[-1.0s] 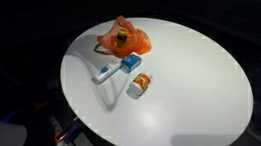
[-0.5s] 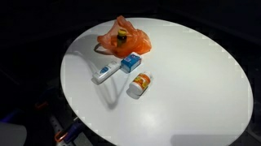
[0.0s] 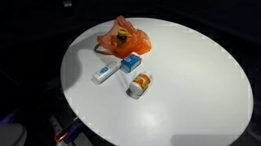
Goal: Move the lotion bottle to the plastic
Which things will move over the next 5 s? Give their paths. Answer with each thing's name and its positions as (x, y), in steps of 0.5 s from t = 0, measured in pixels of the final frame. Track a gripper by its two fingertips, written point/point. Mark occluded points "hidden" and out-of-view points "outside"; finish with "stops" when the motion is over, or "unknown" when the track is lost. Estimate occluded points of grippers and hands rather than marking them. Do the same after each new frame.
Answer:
white lotion bottle: (106, 72) (106, 72) (106, 72) (106, 72) (106, 72) (106, 72) (107, 71) (106, 66) (102, 50) (99, 41) (99, 40)
black robot gripper: outside outside (85, 44)/(102, 53) (88, 47)/(105, 57) (92, 54)/(108, 62) (98, 62)/(112, 69) (103, 67)/(114, 73) (104, 63)/(112, 68) (101, 46)/(110, 51) (97, 38)/(107, 41) (97, 36)/(106, 40)

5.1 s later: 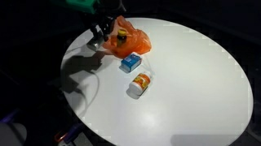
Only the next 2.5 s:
white lotion bottle: (99, 40) (103, 39) (108, 38) (113, 38) (116, 42) (117, 42)
black robot gripper: (97, 36)/(106, 41) (101, 36)/(110, 40) (105, 36)/(114, 38) (109, 33)/(120, 36) (107, 31)/(124, 35) (103, 31)/(123, 34)

